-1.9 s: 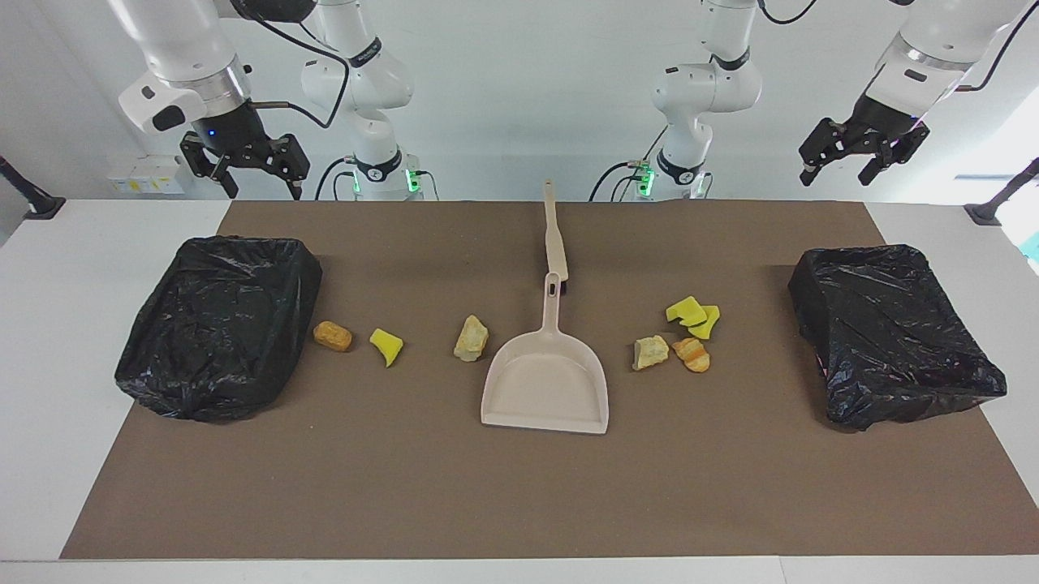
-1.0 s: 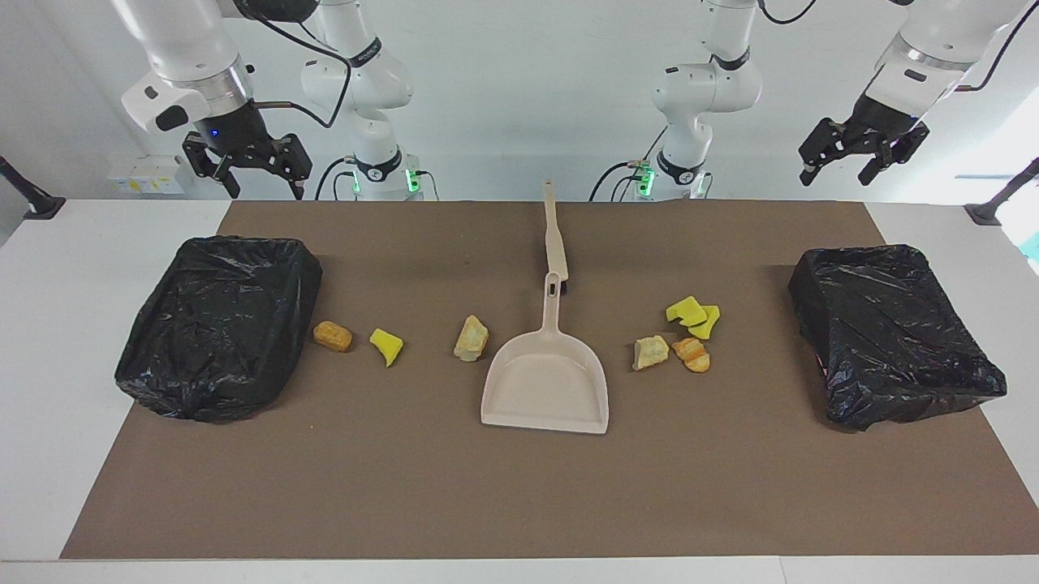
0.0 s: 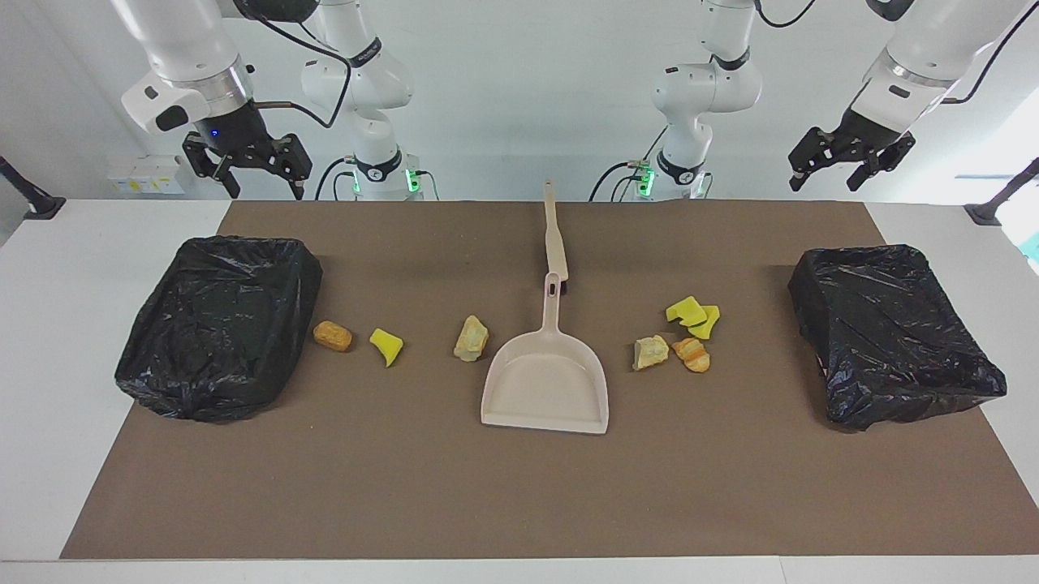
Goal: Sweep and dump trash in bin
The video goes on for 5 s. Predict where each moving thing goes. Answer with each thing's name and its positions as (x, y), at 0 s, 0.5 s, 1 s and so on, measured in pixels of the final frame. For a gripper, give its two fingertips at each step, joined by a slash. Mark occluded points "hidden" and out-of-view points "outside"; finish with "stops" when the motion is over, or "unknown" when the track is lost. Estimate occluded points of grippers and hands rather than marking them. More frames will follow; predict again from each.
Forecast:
robot's left gripper: (799, 186)/(852, 185) (796, 187)/(849, 186) (777, 189)/(829, 189) (728, 199)/(778, 199) (664, 209)/(712, 207) (602, 210)/(646, 207) (551, 204)/(591, 204) (537, 213)/(574, 213) (535, 211)/(572, 212) (538, 213)/(570, 213) (549, 216)/(559, 217)
robot's right gripper: (238, 195)/(298, 196) (238, 195)/(298, 196) (238, 195)/(298, 196) (239, 195)/(298, 196) (239, 195)/(298, 196) (239, 195)/(298, 196) (239, 195)/(298, 196) (239, 195)/(298, 196) (239, 195)/(299, 196) (263, 211)/(324, 210) (329, 262)/(386, 260)

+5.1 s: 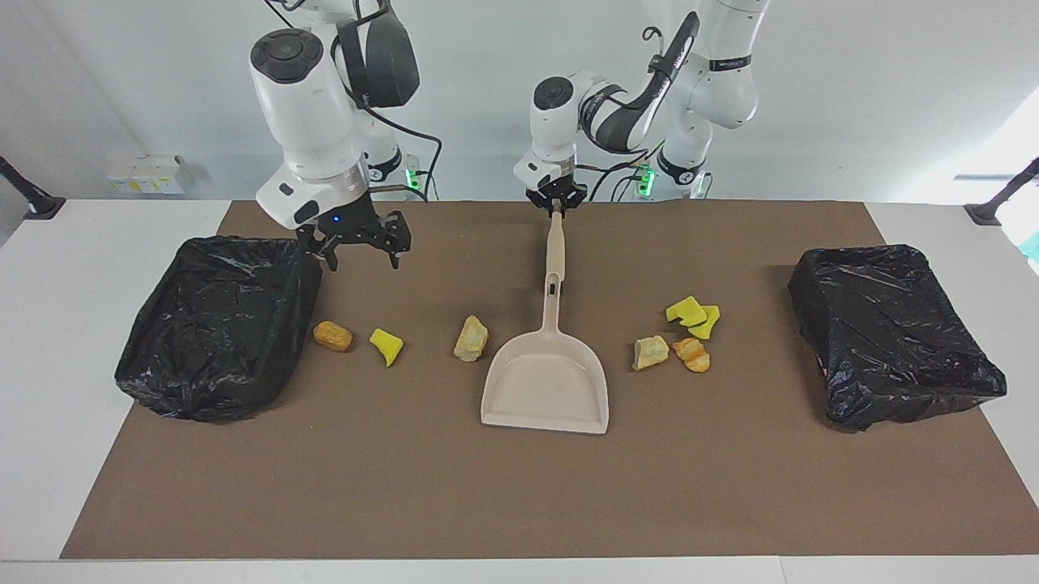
beige dustpan: (545, 373) (545, 373) (545, 373) (545, 373) (545, 373) (545, 373) (546, 372) (550, 368) (557, 364) (552, 346) (549, 323)
beige hand brush: (555, 243) (599, 243) (631, 230) (748, 266) (757, 287) (774, 297) (778, 311) (772, 314) (771, 315) (765, 315) (739, 316)
robot's left gripper: (552, 216)/(562, 216) (588, 207)/(599, 206) (656, 189)/(668, 188) (730, 220)/(742, 219) (750, 253)/(762, 252) (752, 258)/(764, 256) (753, 270)/(764, 268) (749, 274)/(760, 273) (747, 275)/(759, 273) (735, 275)/(747, 273) (714, 284)/(726, 282)
robot's right gripper: (340, 269)/(396, 267) (411, 293)/(463, 293) (481, 296)/(530, 297) (528, 300)/(572, 303) (531, 306)/(564, 309) (534, 308)/(561, 310) (542, 309)/(556, 310) (540, 307)/(555, 306) (510, 304)/(523, 299) (494, 307)/(499, 296) (487, 308)/(488, 296)

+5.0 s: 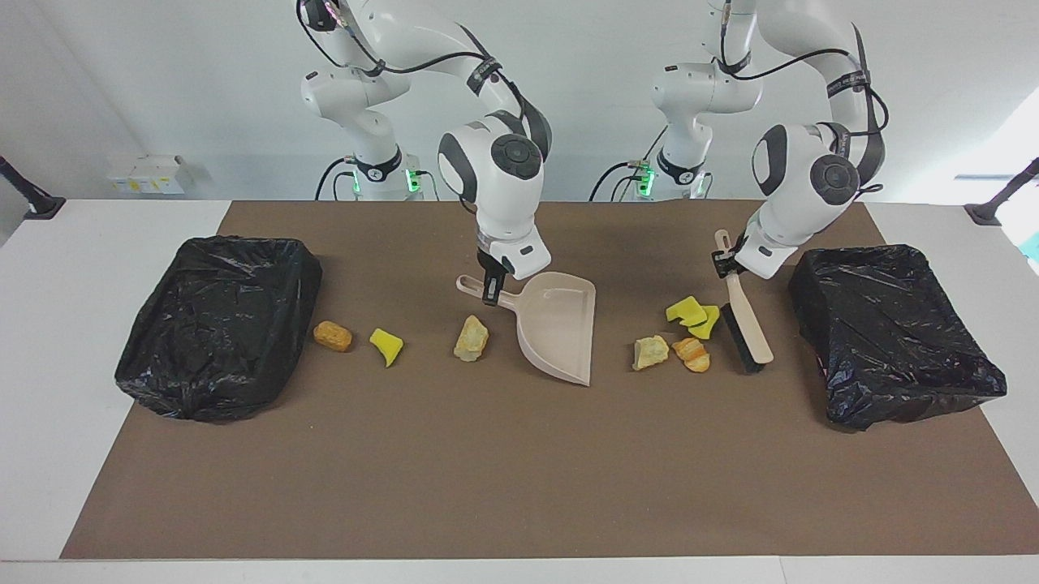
beige hand brush: (744, 315) (700, 329) (629, 315) (627, 312) (666, 282) (657, 266) (623, 266) (602, 283) (599, 292) (628, 284) (661, 270)
yellow sponge piece: (685, 310) (651, 313) (609, 281) (605, 279) (609, 276) (609, 276) (596, 278) (572, 283) (566, 288) (570, 290) (560, 294)
yellow sponge piece: (705, 321) (669, 326) (613, 294) (601, 292) (603, 297) (599, 297) (579, 290) (556, 288) (547, 293) (547, 294) (537, 295)
pale bread chunk: (649, 352) (640, 352) (583, 326) (573, 327) (571, 328) (568, 322) (562, 316) (559, 321) (556, 327) (554, 328) (540, 330)
orange striped bread piece: (692, 354) (674, 355) (603, 322) (584, 313) (581, 313) (575, 308) (559, 301) (544, 307) (537, 314) (536, 315) (523, 316)
robot's left gripper: (716, 281)/(728, 280) (683, 292)/(695, 291) (625, 276)/(636, 278) (602, 269)/(613, 270) (639, 249)/(648, 245) (617, 227)/(625, 221) (589, 243)/(597, 237) (567, 254)/(576, 251) (577, 257)/(587, 257) (613, 247)/(624, 248) (665, 217)/(677, 217)

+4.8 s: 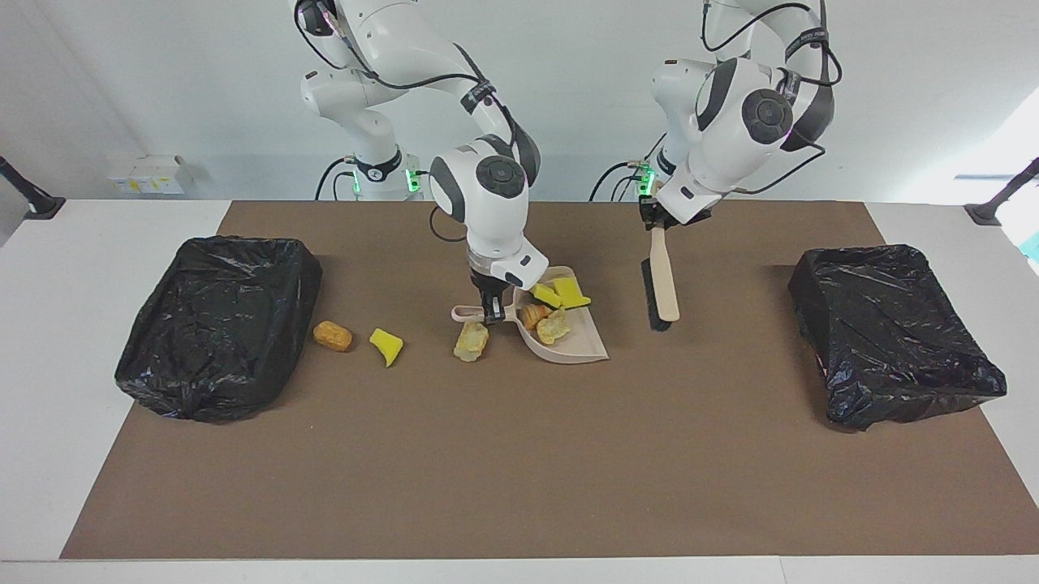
beige dustpan: (550, 315) (517, 322) (478, 329) (400, 334) (317, 329) (231, 313) (162, 290) (151, 288) (143, 287) (146, 288) (159, 277)
beige hand brush: (659, 273) (664, 265) (657, 257) (579, 252) (557, 263) stops
yellow sponge piece: (570, 290) (545, 299) (515, 307) (441, 312) (365, 306) (283, 291) (214, 271) (202, 269) (196, 270) (214, 280) (251, 284)
yellow sponge piece: (547, 294) (520, 298) (487, 302) (410, 306) (332, 301) (249, 284) (178, 263) (166, 261) (161, 261) (189, 281) (232, 303)
pale bread chunk: (554, 328) (519, 334) (478, 340) (400, 347) (320, 342) (232, 325) (159, 301) (146, 298) (141, 299) (177, 324) (239, 355)
orange striped bread piece: (536, 315) (504, 318) (465, 322) (387, 329) (307, 323) (221, 307) (148, 282) (135, 279) (130, 278) (171, 298) (244, 325)
robot's left gripper: (647, 230)/(659, 231) (667, 213)/(680, 213) (646, 212)/(658, 212) (562, 217)/(573, 217) (544, 227)/(555, 227) (541, 229)/(552, 229) (543, 234)/(555, 234) (552, 248)/(590, 241) (604, 268)/(641, 255) (663, 266)/(700, 255) (707, 263)/(747, 261)
robot's right gripper: (490, 324)/(487, 312) (464, 322)/(465, 309) (407, 315)/(411, 301) (317, 324)/(322, 309) (203, 314)/(211, 299) (105, 284)/(115, 271) (58, 267)/(69, 253) (41, 260)/(53, 246) (28, 254)/(39, 240) (46, 256)/(57, 241) (72, 236)/(82, 222)

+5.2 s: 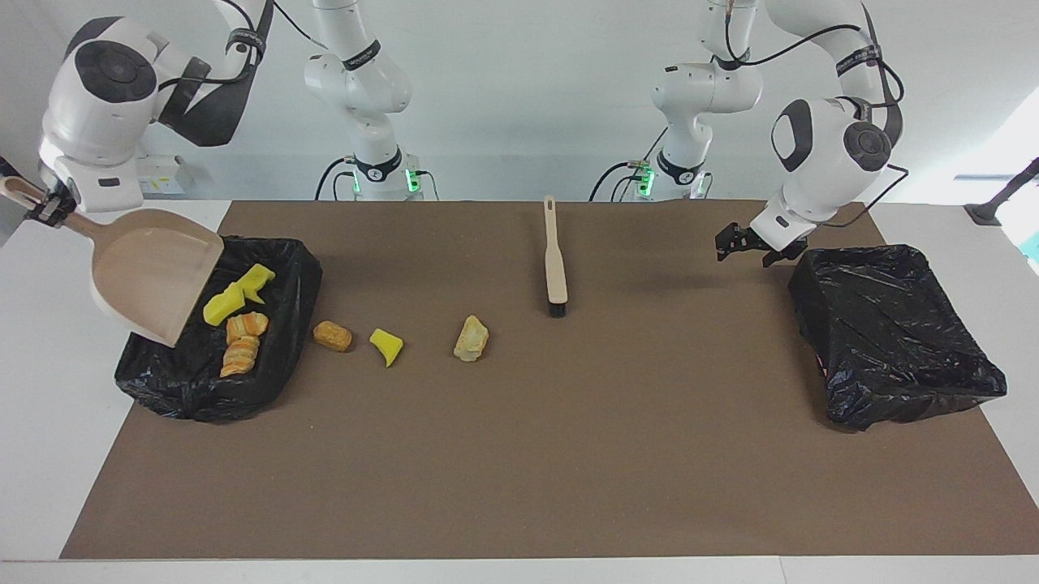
beige dustpan: (146, 268) (149, 266) (236, 313) (317, 346) (409, 370) (500, 382) (540, 388) (555, 394) stops
robot's left gripper: (723, 258)/(765, 263) (741, 253)/(786, 259) (769, 218)/(819, 223) (789, 181)/(843, 183) (791, 178)/(845, 179) stops
robot's right gripper: (52, 223)/(64, 209) (77, 227)/(90, 215) (162, 251)/(179, 241) (264, 274)/(281, 268) (381, 299)/(398, 296) (480, 310)/(496, 308) (540, 327)/(554, 326) (531, 326)/(572, 324) (524, 297)/(571, 294) (523, 252)/(566, 250) (524, 235)/(563, 234)

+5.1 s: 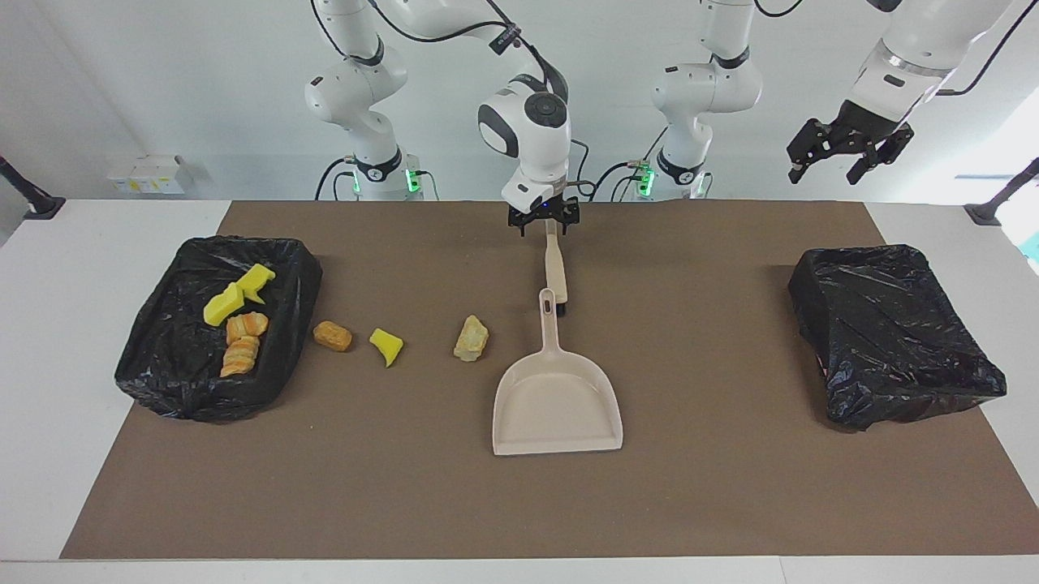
beige hand brush: (555, 264) (555, 264) (553, 263) (542, 254) (502, 242) (476, 242) (355, 278) (336, 288) (311, 309) (331, 313) (344, 313)
small brown bread roll: (333, 336) (333, 336) (333, 336) (333, 336) (333, 336) (333, 336) (333, 336) (333, 335) (334, 332) (346, 331) (360, 328)
robot's left gripper: (797, 178)/(851, 179) (797, 178)/(851, 179) (797, 178)/(851, 179) (797, 178)/(851, 179) (797, 178)/(851, 179) (771, 182)/(826, 183) (669, 253)/(721, 249) (570, 321)/(616, 311) (510, 330)/(553, 321) (517, 340)/(560, 331) (532, 339)/(549, 336)
robot's right gripper: (525, 234)/(563, 232) (539, 229)/(560, 228) (544, 228)/(554, 227) (534, 214)/(545, 214) (497, 195)/(508, 196) (440, 205)/(452, 208) (362, 228)/(375, 232) (325, 250)/(337, 253) (316, 262)/(328, 264) (330, 266)/(343, 267) (358, 265)/(370, 264)

